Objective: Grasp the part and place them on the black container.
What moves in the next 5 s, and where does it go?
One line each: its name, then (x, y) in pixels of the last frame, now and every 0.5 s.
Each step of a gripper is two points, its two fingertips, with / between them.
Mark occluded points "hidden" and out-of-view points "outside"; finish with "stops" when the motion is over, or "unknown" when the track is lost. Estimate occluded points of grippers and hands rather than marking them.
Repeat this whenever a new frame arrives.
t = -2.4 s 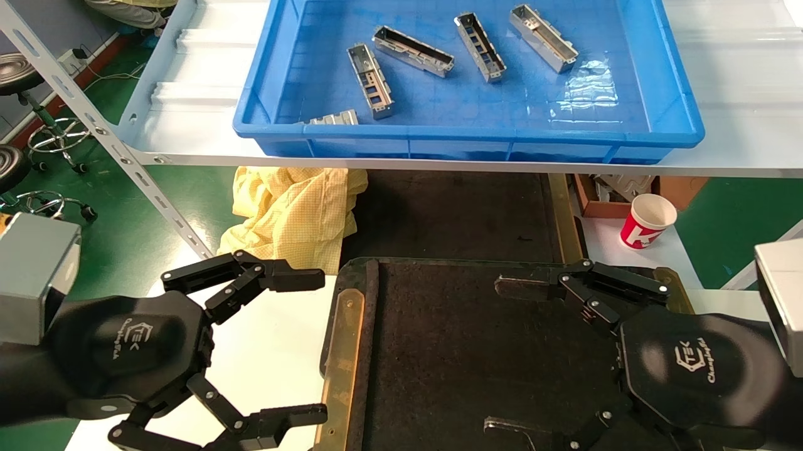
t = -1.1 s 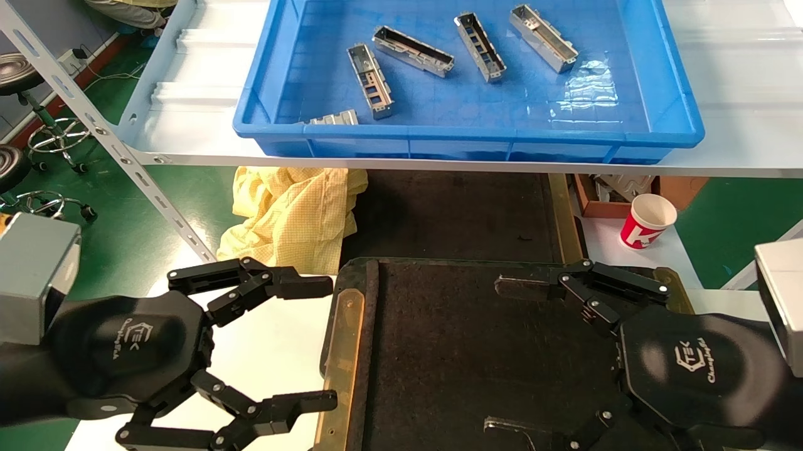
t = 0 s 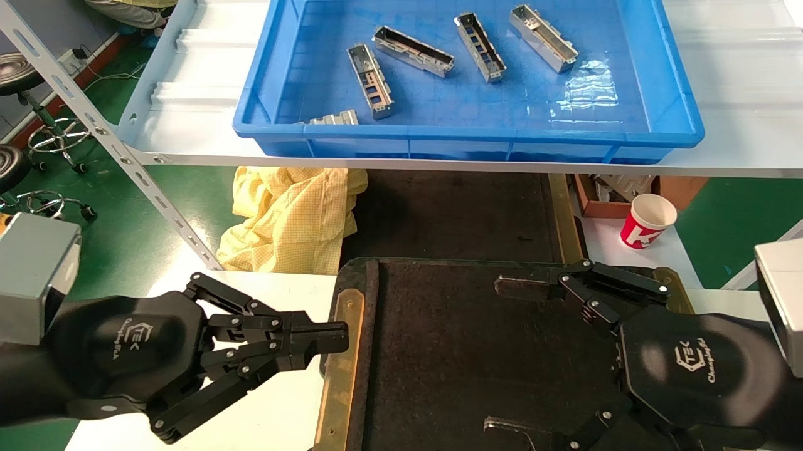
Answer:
rectangular metal part: (479, 46) (479, 46) (479, 46) (479, 46) (479, 46) (479, 46) (479, 46) (480, 38) (480, 23) (484, 6) (459, 48)
left gripper: (346, 332)/(348, 341) (346, 331)/(348, 340) (346, 321)/(349, 350) (340, 301)/(344, 377) (329, 285)/(332, 402) (323, 280)/(326, 411) stops
right gripper: (496, 287)/(484, 428) (497, 269)/(483, 405) (507, 145)/(477, 246) (506, 30)/(461, 93) (497, 19)/(448, 61) (506, 34)/(455, 67) (511, 40)/(464, 67) (507, 37)/(473, 56) (503, 29)/(485, 41) (501, 15)/(489, 24) (501, 56)/(488, 74)

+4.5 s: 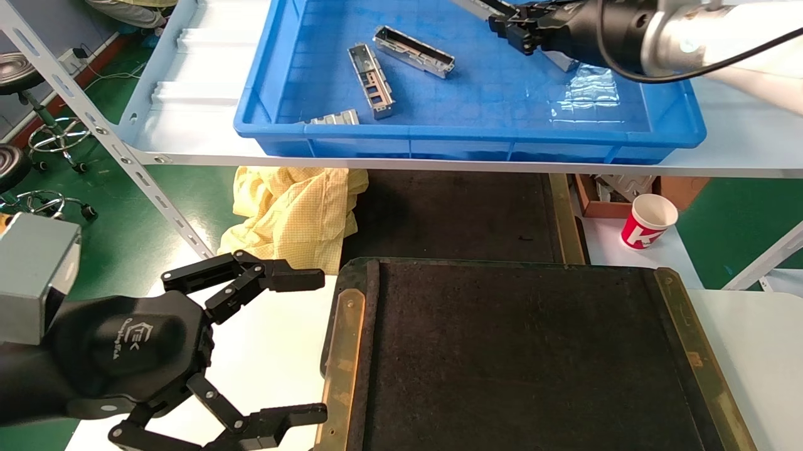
rectangular metal part: (484, 6) (459, 48) (479, 129) (466, 192) (452, 255) (437, 311) (426, 325) (422, 329) stops
right gripper: (501, 15)/(489, 24) (501, 56)/(488, 74) (518, 130)/(511, 150) (501, 191)/(495, 210) (484, 251)/(479, 269) (465, 304)/(462, 322) (452, 316)/(449, 334) (448, 321)/(445, 338) (445, 319)/(441, 336) (444, 321)/(439, 341) (449, 315)/(441, 350)

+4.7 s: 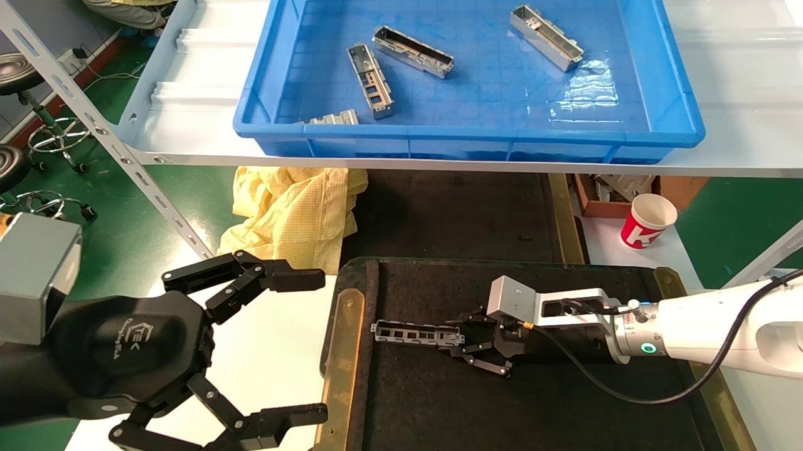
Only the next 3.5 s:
right gripper: (445, 323)/(439, 346) (451, 309)/(443, 352) (457, 295)/(446, 358) (463, 278)/(448, 350) (469, 258)/(448, 333) (482, 250)/(462, 339) (492, 269)/(477, 388) (493, 294)/(484, 443)

